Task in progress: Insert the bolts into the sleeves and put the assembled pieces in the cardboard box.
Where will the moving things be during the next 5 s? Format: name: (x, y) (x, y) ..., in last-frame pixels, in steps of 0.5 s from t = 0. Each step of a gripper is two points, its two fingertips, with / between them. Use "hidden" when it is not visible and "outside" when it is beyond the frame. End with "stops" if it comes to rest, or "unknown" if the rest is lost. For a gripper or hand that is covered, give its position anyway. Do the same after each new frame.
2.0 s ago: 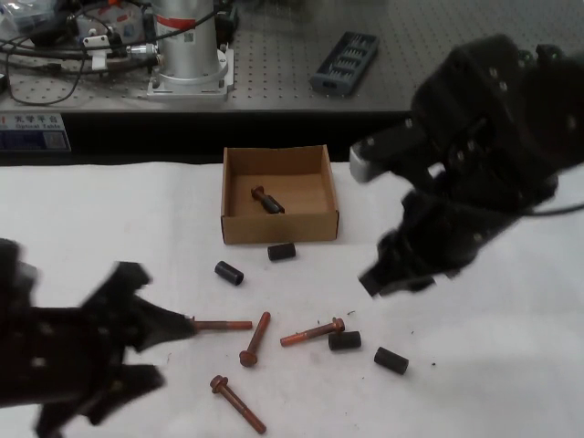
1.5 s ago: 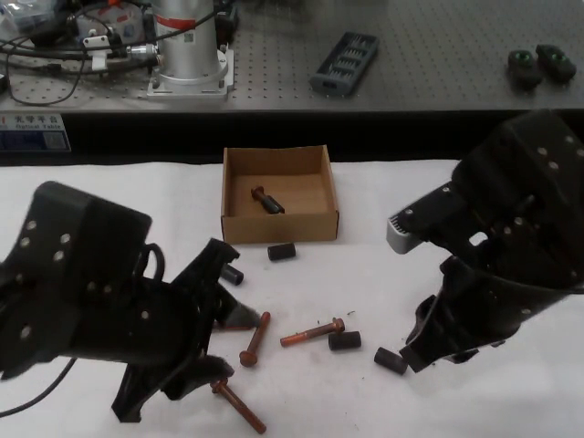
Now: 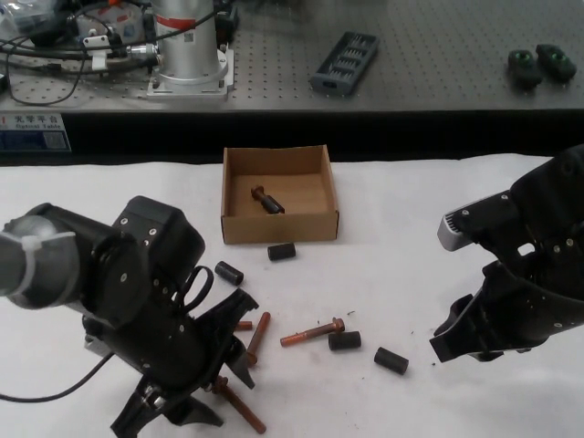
rusty bolt: (237, 403) (244, 401) (244, 401) (239, 390) (219, 324) (175, 176) (163, 140) (162, 135) (162, 135) (176, 107) (272, 180)
black sleeve: (391, 360) (391, 360) (391, 360) (391, 360) (391, 360) (391, 360) hidden hidden hidden hidden (325, 295)
robot's left gripper: (220, 419)/(245, 389) (239, 406)/(266, 380) (229, 416)/(253, 394) (231, 413)/(238, 407) (255, 319)/(262, 314) (192, 172)/(197, 168) (159, 136)/(163, 133) (159, 136)/(164, 133) (159, 136)/(164, 133) (163, 116)/(167, 114) (268, 179)/(271, 179)
robot's right gripper: (448, 340)/(472, 328) (446, 340)/(471, 329) (446, 340)/(471, 329) (446, 340)/(471, 329) (446, 345)/(466, 328) (424, 332)/(439, 312) (392, 353)/(402, 330) (394, 376)/(404, 353) (390, 371)/(395, 363) (341, 308)/(347, 304) (321, 304)/(325, 298)

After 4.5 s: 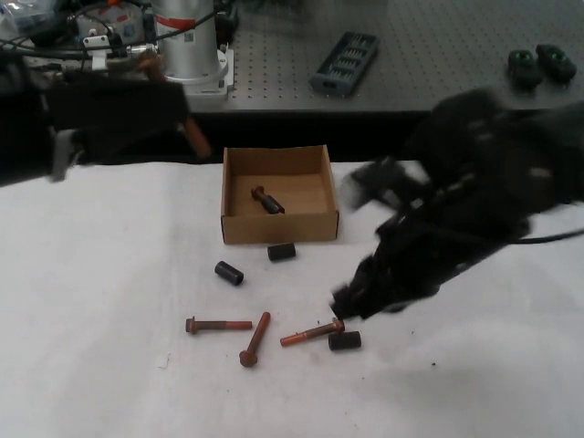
rusty bolt: (176, 107) (272, 180) (283, 223) (287, 246) (280, 239) (260, 246) (253, 253) (266, 259) (277, 264) (280, 270) (279, 275)
black sleeve: hidden (325, 295) (311, 302) (304, 309) (306, 317) (302, 312) (299, 314) (297, 324) (297, 330) (297, 328) (296, 325)
robot's left gripper: (163, 116)/(167, 114) (268, 179)/(271, 179) (299, 223)/(304, 226) (289, 255)/(293, 258) (284, 249)/(289, 252) (245, 260)/(250, 264) (261, 270)/(266, 272) (270, 276)/(276, 279) (274, 262)/(279, 265) (279, 267)/(285, 270) (277, 278)/(283, 281)
robot's right gripper: (341, 308)/(347, 304) (321, 304)/(325, 298) (304, 318)/(307, 312) (299, 313)/(302, 307) (301, 326)/(304, 320) (295, 319)/(297, 312) (291, 323)/(293, 316) (286, 327)/(288, 320) (294, 347)/(296, 339) (292, 337)/(295, 328) (290, 329)/(292, 321)

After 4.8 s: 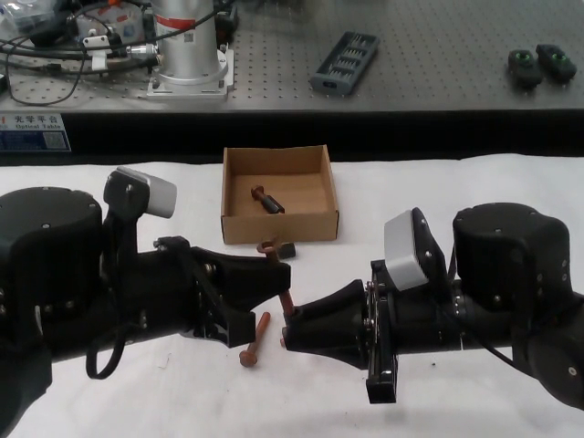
rusty bolt: (278, 277) (280, 272) (280, 272) (281, 276) (281, 280) (284, 295) (290, 301) (278, 195) (280, 159) (263, 174) (258, 179)
black sleeve: (296, 324) (296, 326) (295, 323) (293, 316) (291, 312) (289, 314) (289, 292) (276, 188) (279, 154) (293, 180) (306, 178)
bolt with black sleeve: (268, 201) (268, 201) (268, 201) (268, 201) (268, 201) (268, 201) (268, 201) (268, 201) (268, 201) (248, 209) (242, 212)
robot's left gripper: (278, 272)/(284, 275) (279, 275)/(284, 277) (280, 269)/(285, 272) (280, 269)/(285, 272) (279, 282)/(284, 285) (282, 297)/(287, 301) (261, 260)/(294, 285) (82, 186)/(123, 205) (7, 276)/(50, 293) (8, 297)/(50, 313) (65, 248)/(103, 258)
robot's right gripper: (291, 333)/(294, 324) (288, 323)/(291, 315) (292, 339)/(295, 332) (289, 325)/(291, 317) (285, 317)/(288, 309) (284, 318)/(286, 310) (284, 312)/(286, 304) (270, 190)/(275, 186) (277, 150)/(283, 148) (274, 124)/(295, 122) (325, 236)/(340, 228)

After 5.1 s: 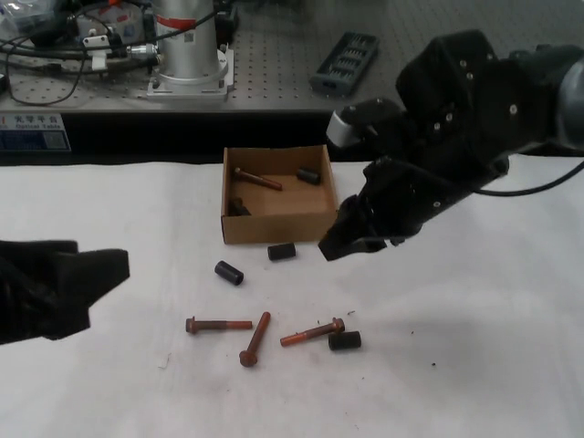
black sleeve: (308, 176) (303, 183) (293, 194) (283, 205) (277, 210) (272, 214) (269, 217) (268, 218) hidden (268, 218) (268, 218)
rusty bolt: (255, 339) (255, 339) (255, 339) (255, 339) (255, 339) (255, 339) (255, 339) (255, 343) (246, 349) (272, 412) (260, 408)
rusty bolt: (218, 325) (218, 325) (218, 325) (218, 325) (218, 325) (218, 325) (218, 325) (218, 325) (216, 326) (206, 325) (206, 325)
robot's left gripper: (75, 257)/(112, 264) (122, 301)/(155, 301) (187, 268)/(217, 248) (178, 284)/(210, 268) (54, 212)/(90, 194) (22, 191)/(60, 172) outside/(28, 160) outside outside outside outside
robot's right gripper: (327, 247)/(342, 240) (326, 267)/(342, 259) (367, 311)/(384, 302) (344, 263)/(363, 259) (251, 297)/(272, 294) (240, 297)/(261, 298) (258, 295)/(280, 299) (246, 343)/(268, 349) (227, 360)/(243, 365) (255, 412)/(265, 410) (265, 428)/(266, 416)

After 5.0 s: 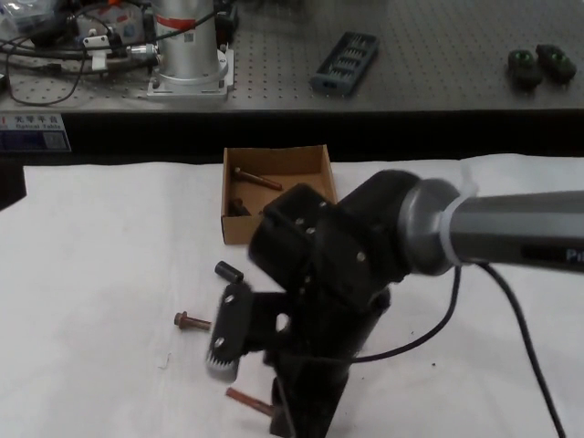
rusty bolt: (260, 408) (218, 420) (202, 425) (202, 425) (203, 425) (203, 425) (203, 425) (218, 416) (191, 327) (152, 217) (146, 226)
robot's left gripper: outside outside (17, 247)/(54, 281) (169, 366)/(178, 412) (181, 401)/outside (201, 395)/(200, 434) (209, 403)/outside (211, 426)/(212, 434) (215, 265)/(222, 267) (148, 216)/(155, 214) (124, 222)/(131, 219)
robot's right gripper: (265, 428)/(266, 416) (227, 432)/(225, 398) (239, 353)/(247, 335) (355, 312)/(368, 302) (379, 308)/(392, 299) (398, 378)/(410, 368) (388, 358)/(400, 349) (394, 353)/(406, 343) (390, 312)/(403, 294) (365, 298)/(371, 279) (369, 343)/(371, 324)

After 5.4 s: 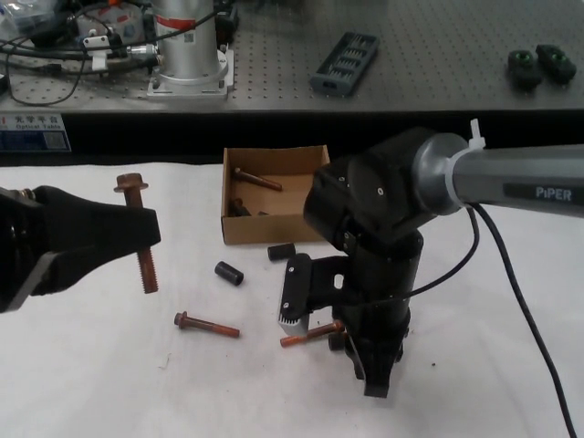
rusty bolt: (141, 233) (141, 235) (132, 238) (123, 241) (111, 257) (108, 258) (158, 204) (208, 151) (242, 122) (258, 126) (265, 142)
black sleeve: (345, 340) (345, 340) (345, 340) (345, 340) (345, 343) (348, 347) (338, 308) (328, 270) (300, 258) (289, 243) (288, 243)
robot's left gripper: (134, 229)/(141, 227) (134, 231)/(141, 229) (135, 231)/(142, 229) (117, 240)/(123, 238) (102, 255)/(109, 253) (101, 257)/(108, 255) (97, 226)/(104, 225) (205, 157)/(210, 156) (242, 112)/(245, 110) (261, 137)/(263, 135) (267, 150)/(269, 148)
robot's right gripper: (365, 376)/(366, 356) (345, 350)/(345, 325) (331, 343)/(332, 316) (339, 355)/(340, 329) (342, 350)/(343, 332) (353, 377)/(354, 359) (345, 382)/(348, 374) (331, 287)/(335, 278) (296, 280)/(300, 273) (285, 252)/(290, 245) (282, 246)/(286, 240)

